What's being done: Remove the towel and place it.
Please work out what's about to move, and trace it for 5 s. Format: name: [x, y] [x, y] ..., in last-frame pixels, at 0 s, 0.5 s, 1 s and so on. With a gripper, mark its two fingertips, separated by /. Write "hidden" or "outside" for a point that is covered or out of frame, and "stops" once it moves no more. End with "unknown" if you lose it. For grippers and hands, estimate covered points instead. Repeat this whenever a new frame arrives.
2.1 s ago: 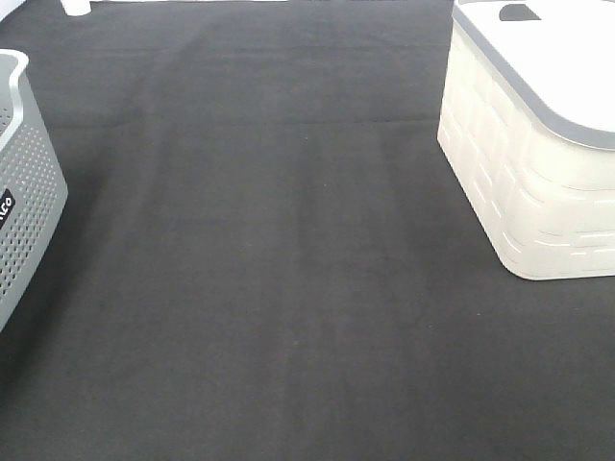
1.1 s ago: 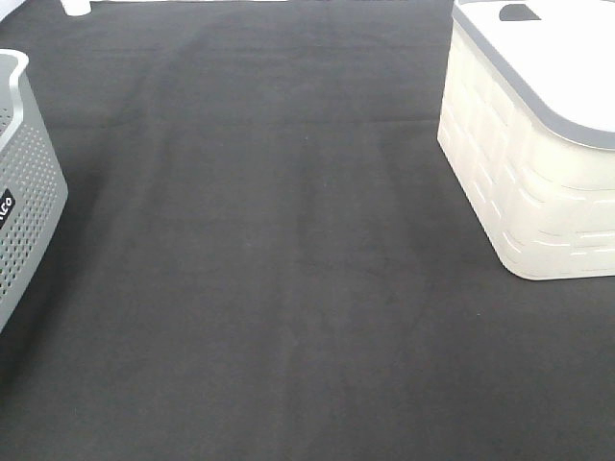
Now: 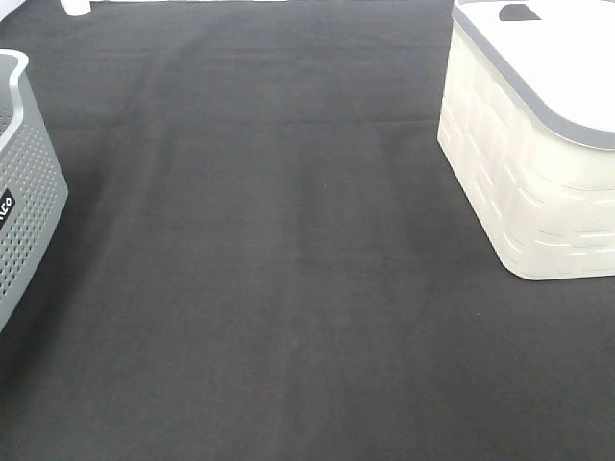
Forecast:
grey-purple towel: hidden hidden [10, 53] [16, 70] [127, 56] [201, 87] [228, 129] [240, 139] [238, 137] stops
right gripper: outside outside outside outside outside outside [528, 192]/[582, 135] [485, 221]/[535, 170] [410, 245]/[459, 197] [270, 301]/[319, 254] [246, 287]/[291, 246]

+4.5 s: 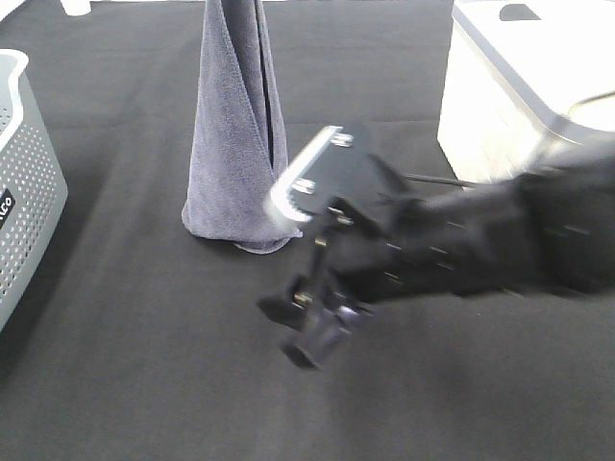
grey-purple towel: [237, 136] [235, 135] [234, 134] [233, 136] [233, 137] [232, 137] [231, 137] [231, 136] [229, 135] [235, 126] [260, 105]
right gripper: [260, 304]/[309, 257] [245, 285]/[290, 245] [229, 266]/[270, 233] [241, 269]/[280, 235] [253, 271]/[289, 236] [259, 267]/[293, 233] [250, 248]/[283, 221] [248, 240]/[273, 220] [252, 244]/[265, 233] [272, 225]/[279, 219] [332, 181]/[337, 176]

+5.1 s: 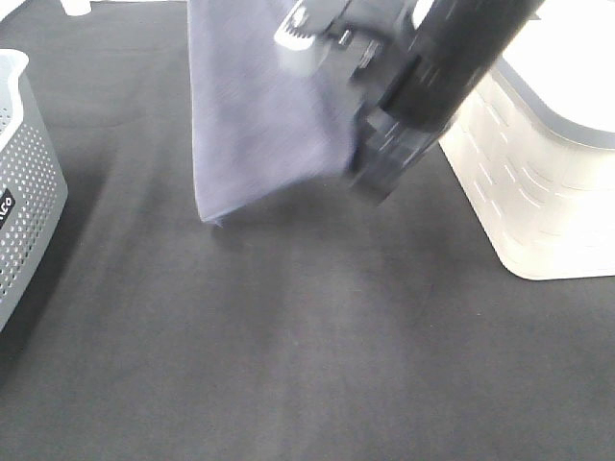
grey-purple towel: [267, 99] [298, 71] [281, 66] [304, 66] [308, 63] [301, 73] [321, 112] [321, 134] [290, 177] [295, 209] [298, 235]
left gripper: outside outside outside outside outside outside [204, 55]/[201, 63] [191, 96]/[189, 104] [154, 181]/[153, 189] [159, 216]/[158, 224] [162, 228]/[164, 258]
right gripper: [348, 169]/[353, 164] outside outside outside outside outside [444, 66]/[449, 59] [457, 124]/[460, 117] [413, 189]/[418, 181] [416, 258]/[421, 249] [415, 310]/[424, 302]

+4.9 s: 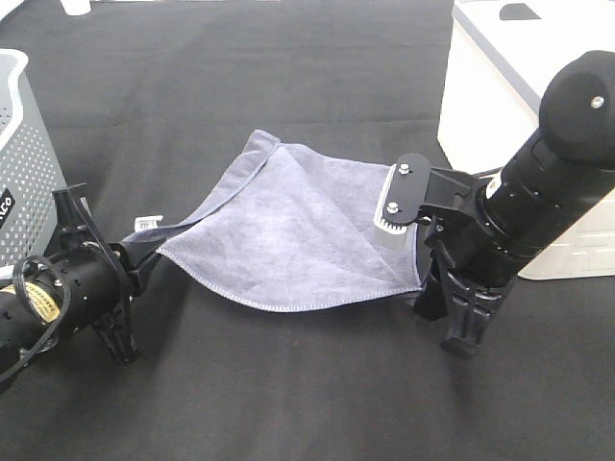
grey-purple towel: [298, 230] [299, 245] [319, 241] stops
left gripper: [164, 238]/[161, 248] [157, 199]/[174, 279] [194, 135]/[217, 213] [238, 85]/[263, 164] [310, 14]/[286, 93] outside outside outside outside outside outside
right gripper: [417, 302]/[423, 293] [409, 331]/[428, 323] [413, 308]/[436, 300] [417, 308]/[441, 300] [413, 292]/[438, 286] [412, 271]/[436, 264] [379, 50]/[398, 40] outside outside outside outside

